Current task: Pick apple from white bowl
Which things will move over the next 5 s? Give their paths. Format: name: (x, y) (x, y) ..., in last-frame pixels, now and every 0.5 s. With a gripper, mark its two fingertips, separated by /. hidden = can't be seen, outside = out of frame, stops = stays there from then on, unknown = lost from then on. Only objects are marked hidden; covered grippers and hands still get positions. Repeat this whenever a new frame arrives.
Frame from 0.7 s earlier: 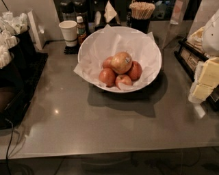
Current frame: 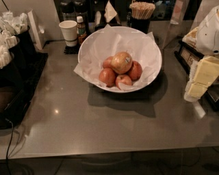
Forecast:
robot gripper with yellow fingers: (189, 98)/(184, 40) (182, 97)/(176, 42) (174, 95)/(168, 45) (148, 80)/(138, 34) (138, 71)/(127, 27) (132, 68)/(122, 23) (126, 67)/(116, 24) (124, 70)/(113, 28) (123, 72)/(114, 33) (123, 75)/(114, 37) (122, 78)/(113, 41)

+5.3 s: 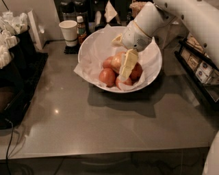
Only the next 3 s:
yellow-red apple with sticker: (121, 63) (121, 63) (121, 63) (121, 62) (121, 62) (124, 62) (132, 61)
robot gripper with yellow fingers: (122, 79)/(112, 44) (123, 81)/(113, 49) (121, 80)/(112, 52) (117, 76)/(111, 54) (116, 74)/(111, 55) (119, 74)/(114, 55) (128, 73)/(123, 54)

